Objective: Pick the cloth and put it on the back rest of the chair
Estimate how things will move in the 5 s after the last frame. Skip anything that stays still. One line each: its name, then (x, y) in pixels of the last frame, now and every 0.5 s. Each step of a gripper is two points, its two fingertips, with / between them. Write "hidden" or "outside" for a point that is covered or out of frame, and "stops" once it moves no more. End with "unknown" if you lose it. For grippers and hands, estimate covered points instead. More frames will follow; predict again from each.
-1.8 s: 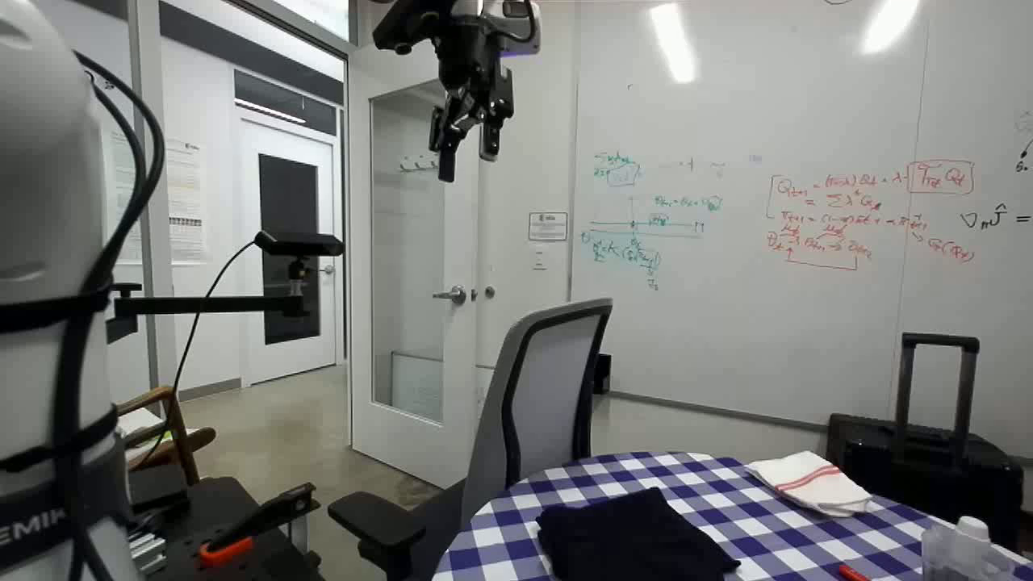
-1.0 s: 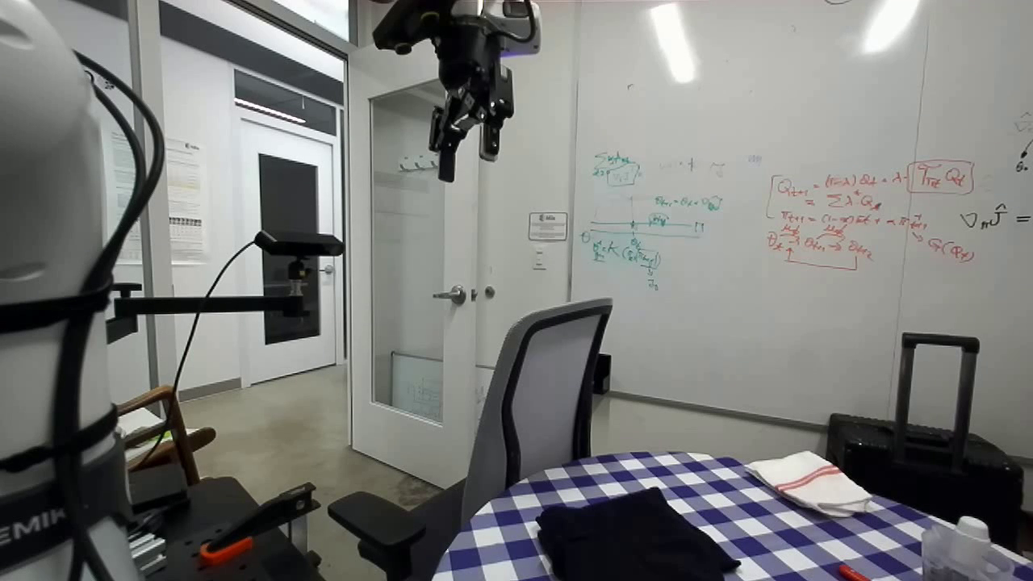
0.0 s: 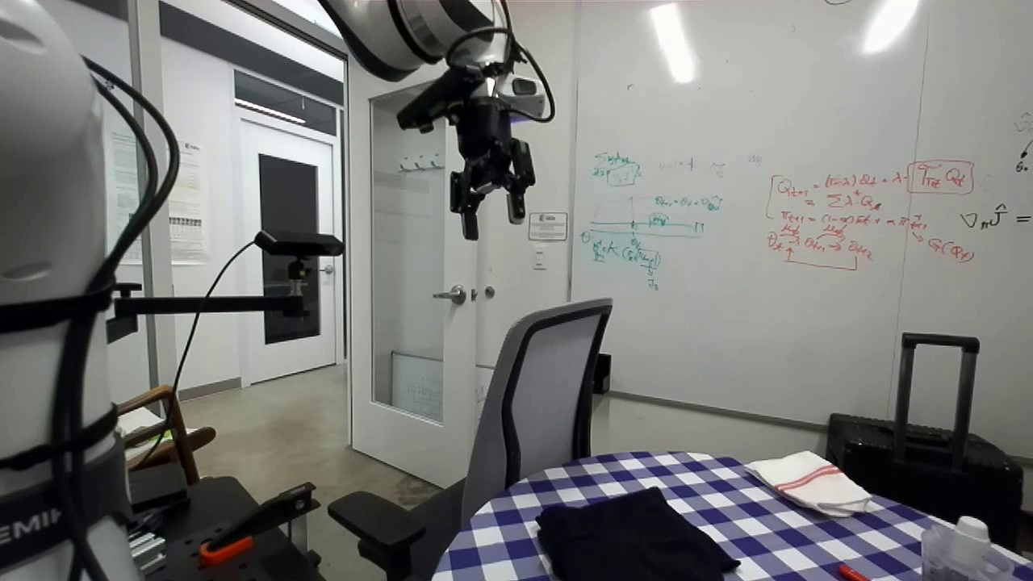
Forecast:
gripper: (518, 222)/(476, 238) (536, 292)/(498, 308) (548, 358)/(510, 372) (587, 416)/(544, 428) (603, 434)/(558, 440) (602, 452)/(558, 455) (589, 469)/(546, 468) (587, 500)/(543, 498) (583, 525)/(544, 520) (584, 529)/(570, 528) (619, 477)/(616, 477)

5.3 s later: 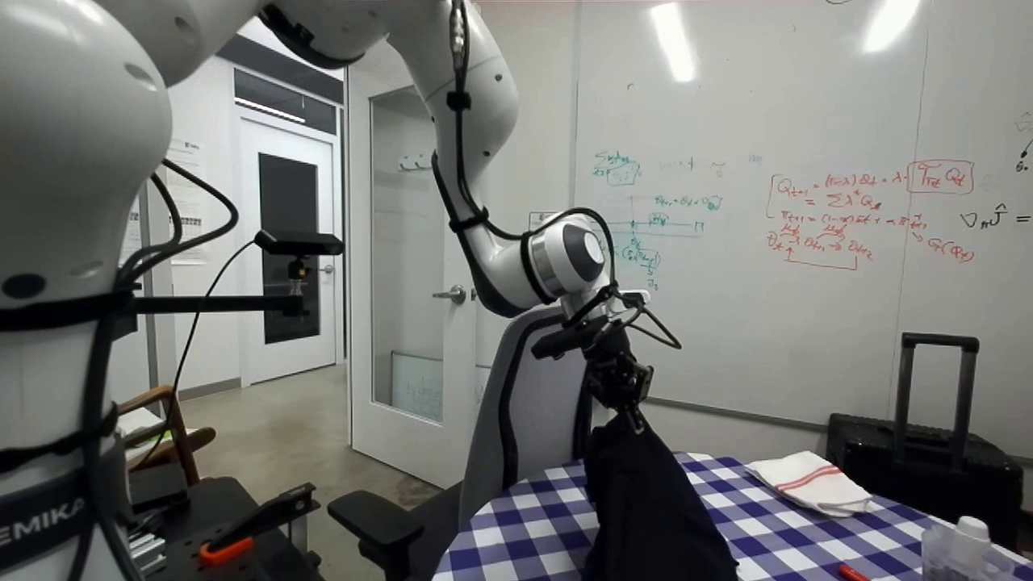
black t-shirt: (652, 513) (637, 459) (635, 392) (642, 337) (634, 299) (596, 270) (552, 304) (548, 358) (571, 357) stops
gripper: (637, 432)/(633, 433) (635, 343)/(632, 344) (652, 227)/(650, 229) (658, 149)/(655, 150) (633, 102)/(631, 104) (580, 110)/(578, 112) (491, 187)/(489, 188) (476, 216)/(459, 225) (519, 190)/(487, 208) (571, 187)/(532, 204) (597, 220)/(555, 239)

